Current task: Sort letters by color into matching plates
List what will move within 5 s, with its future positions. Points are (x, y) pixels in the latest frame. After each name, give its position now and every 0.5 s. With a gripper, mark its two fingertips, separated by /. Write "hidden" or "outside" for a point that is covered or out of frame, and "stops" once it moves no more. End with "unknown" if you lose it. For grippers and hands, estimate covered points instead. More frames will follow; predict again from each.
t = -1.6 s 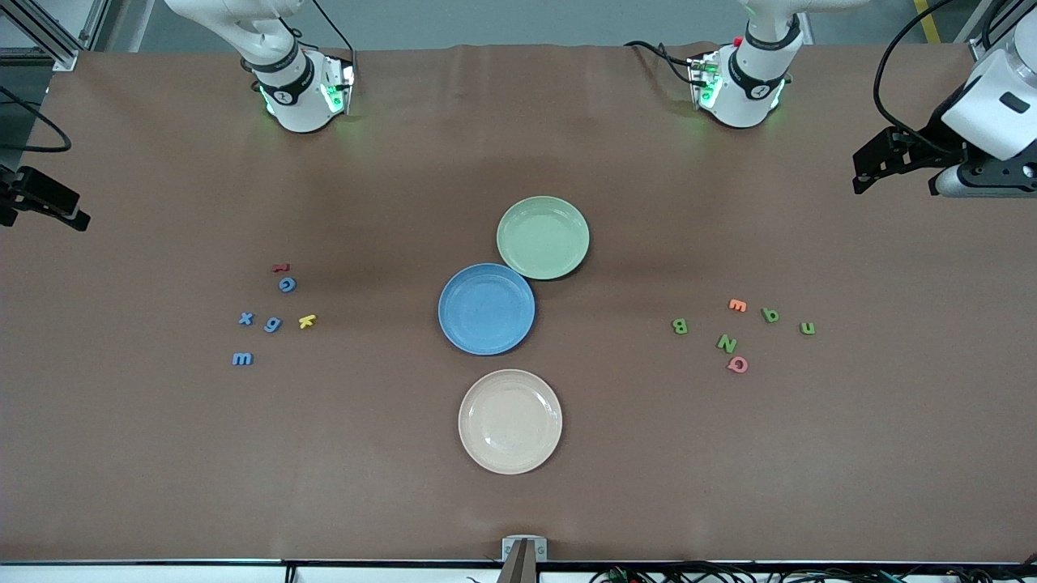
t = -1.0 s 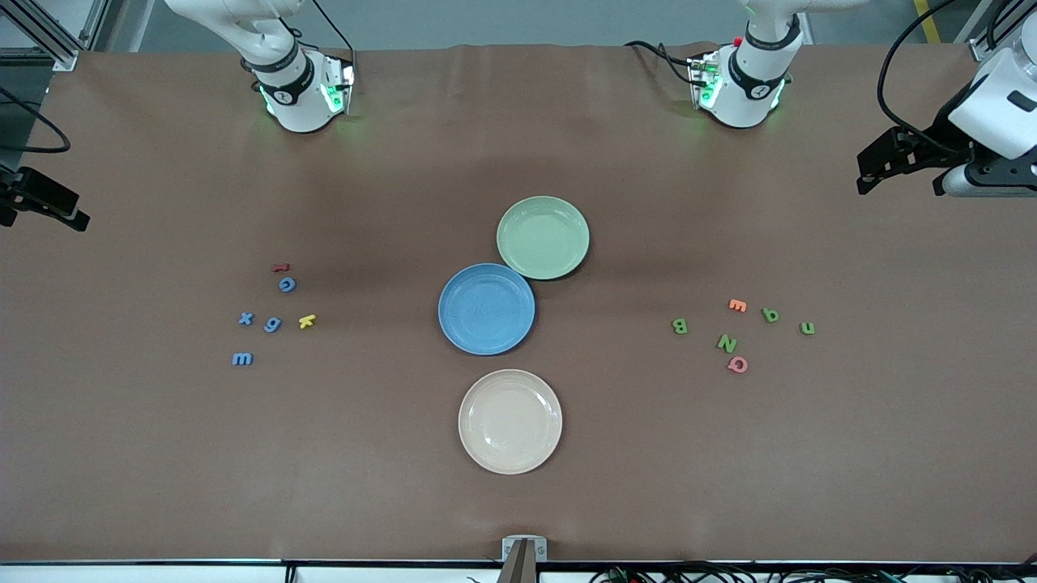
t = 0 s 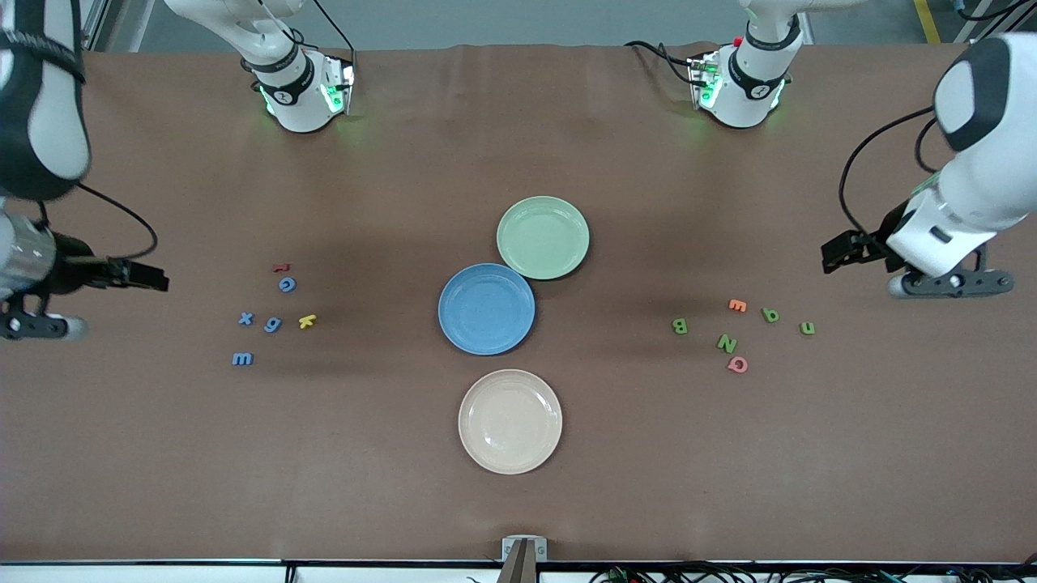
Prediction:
robot's left gripper: (826, 269)/(884, 268) (794, 296)/(845, 295) (778, 310)/(827, 309) (769, 319)/(815, 319) (762, 325)/(807, 325) (757, 331)/(801, 331) (759, 334)/(802, 333) (759, 326)/(799, 325) (762, 316)/(792, 314) (762, 314)/(786, 311) (765, 313)/(779, 312)
robot's right gripper: (112, 285)/(168, 287) (168, 322)/(216, 324) (195, 346)/(238, 347) (208, 365)/(250, 364) (212, 370)/(251, 368) (221, 363)/(255, 361) (226, 356)/(258, 354) (228, 356)/(254, 355) (232, 358)/(249, 357) (226, 361)/(244, 359) (238, 342)/(257, 341)

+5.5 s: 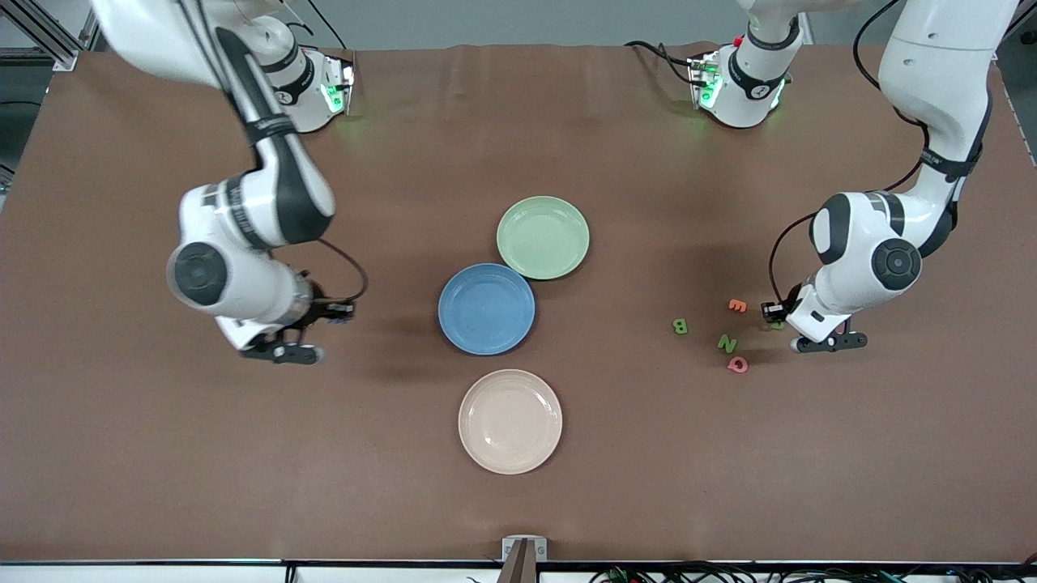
blue letter m: (342, 317) (440, 285) (481, 284) (485, 286) stops
green letter P: (775, 321) (741, 310) (676, 290) hidden hidden hidden hidden (557, 240) stops
robot's left gripper: (769, 319)/(780, 318) (737, 307)/(748, 307) (665, 285)/(677, 284) (602, 259)/(613, 257) (560, 243)/(570, 240) (550, 233)/(560, 230) (541, 244)/(570, 233) (590, 294)/(632, 279) (651, 322)/(694, 313) (664, 327)/(693, 322) (668, 331)/(693, 325)
robot's right gripper: (329, 312)/(348, 313) (425, 280)/(444, 283) (465, 282)/(482, 285) (474, 289)/(491, 292) (480, 284)/(497, 286) (468, 281)/(503, 286) (390, 284)/(435, 292) (280, 312)/(324, 318) (231, 330)/(273, 335) (241, 337)/(278, 340) (249, 333)/(279, 335)

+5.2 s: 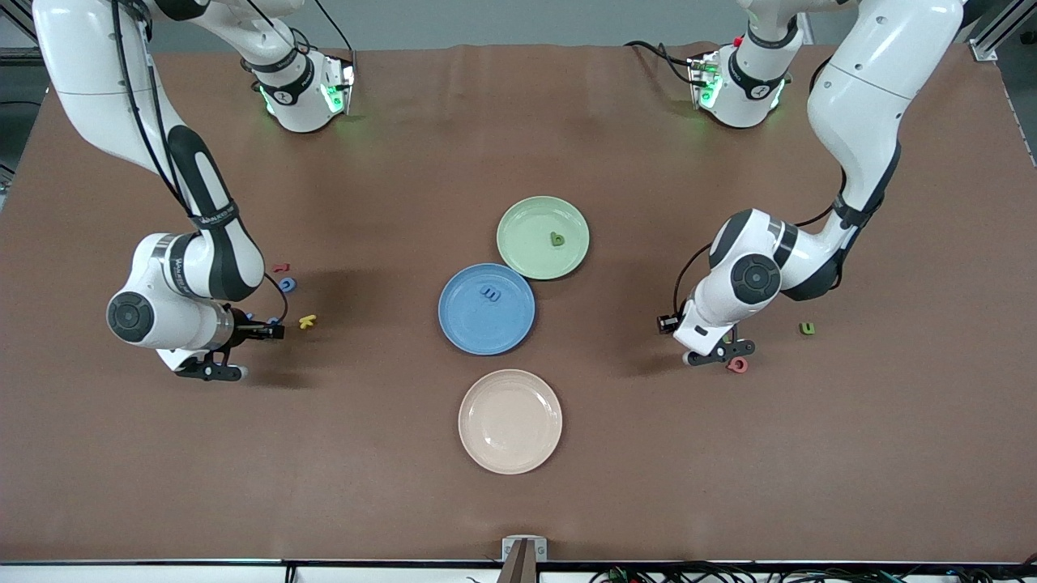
blue letter g: (272, 324) (272, 324) (272, 324) (272, 324) hidden hidden hidden (509, 304) stops
robot's left gripper: (666, 330)/(690, 325) (668, 329)/(685, 325) (670, 324)/(682, 322) (626, 299)/(639, 296) (579, 272)/(592, 269) (550, 248)/(562, 244) (530, 237)/(542, 233) (529, 263)/(562, 248) (576, 316)/(614, 295) (640, 344)/(681, 321) (708, 363)/(753, 347)
robot's right gripper: (251, 331)/(280, 333) (256, 326)/(283, 328) (262, 326)/(280, 327) (266, 326)/(277, 327) (257, 323)/(268, 324) (306, 314)/(318, 317) (425, 289)/(437, 293) (479, 302)/(490, 306) (502, 308)/(513, 311) (497, 304)/(523, 311) (414, 289)/(459, 299)

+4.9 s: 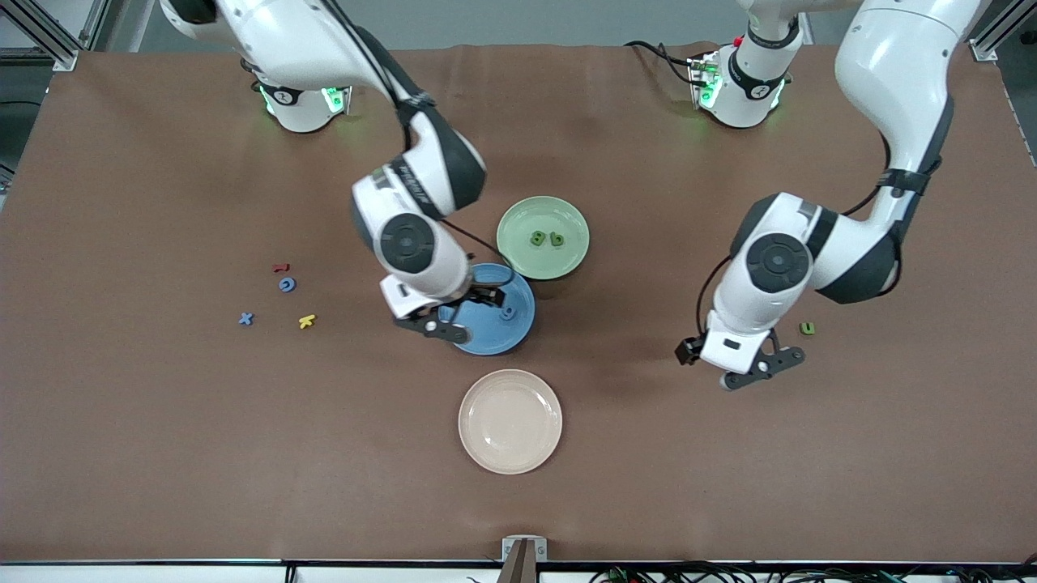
robot's left gripper: (690, 360)/(735, 342) (755, 362)/(802, 350) (780, 352)/(828, 345) (801, 336)/(846, 335) (796, 329)/(827, 328) (791, 329)/(818, 328) (793, 329)/(816, 328) (794, 330)/(815, 329) (798, 329)/(810, 329) (789, 337)/(801, 337) (738, 333)/(751, 335)
robot's right gripper: (446, 288)/(490, 299) (341, 290)/(387, 295) (261, 308)/(304, 305) (261, 308)/(301, 306) (260, 299)/(299, 298) (257, 293)/(295, 294) (262, 292)/(293, 293) (265, 290)/(294, 291) (269, 290)/(297, 291) stops

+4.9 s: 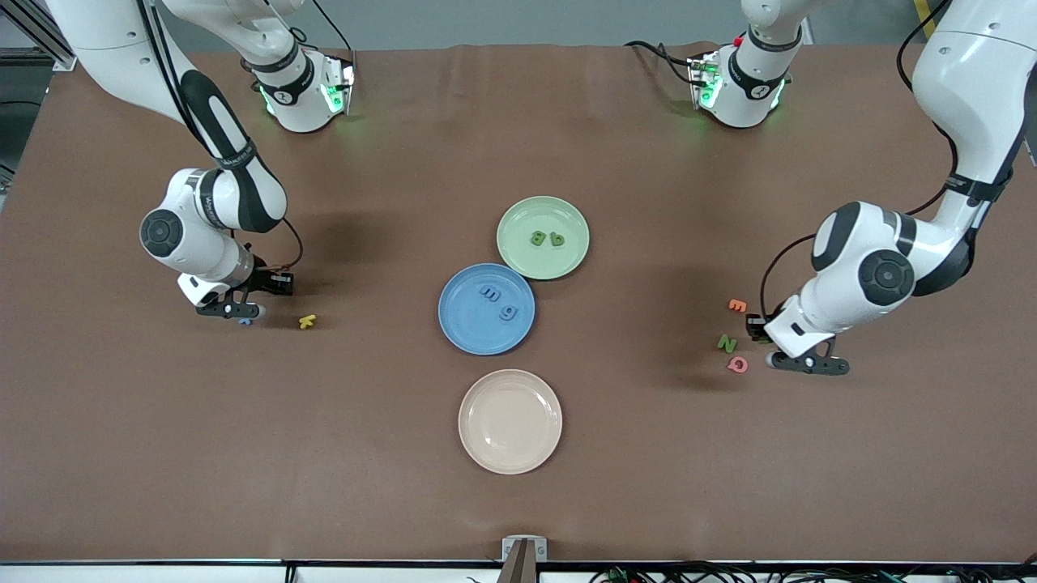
robot's left gripper: (754, 337)/(767, 338) (678, 314)/(690, 315) (597, 273)/(609, 272) (556, 241)/(567, 238) (540, 233)/(566, 226) (549, 262)/(588, 247) (605, 304)/(645, 295) (650, 318)/(689, 322) (703, 327)/(741, 340) (716, 329)/(749, 342) (716, 331)/(747, 343)
robot's right gripper: (276, 290)/(289, 291) (275, 292)/(288, 292) (262, 300)/(270, 300) (257, 296)/(275, 297) (266, 288)/(288, 288) stops

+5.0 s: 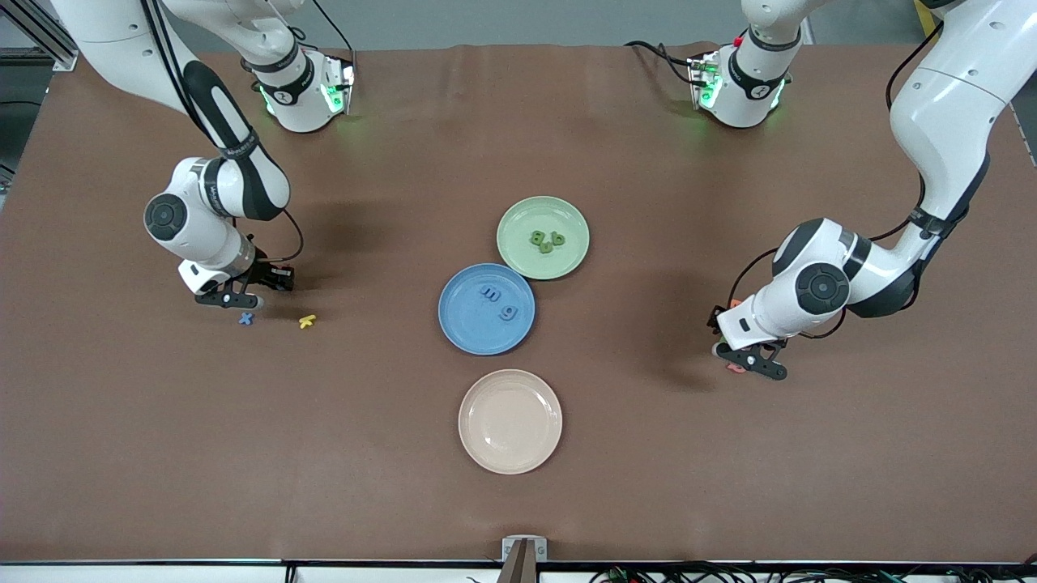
blue letter c: hidden hidden hidden hidden hidden (455, 307) (463, 310) (471, 313) stops
robot's left gripper: (716, 331)/(747, 343) (713, 333)/(741, 344) (716, 336)/(742, 347) (718, 338)/(735, 345) (716, 336)/(730, 342) (673, 309)/(688, 313) (597, 264)/(612, 265) (561, 237)/(576, 235) (556, 238)/(582, 234) (556, 268)/(598, 259) (630, 337)/(676, 324)
robot's right gripper: (275, 285)/(289, 286) (275, 285)/(289, 286) (268, 290)/(282, 291) (263, 297)/(279, 298) (377, 292)/(394, 296) (437, 308)/(453, 312) (462, 310)/(477, 314) (467, 313)/(483, 317) (425, 298)/(466, 310) (286, 303)/(330, 310) (234, 313)/(273, 319)

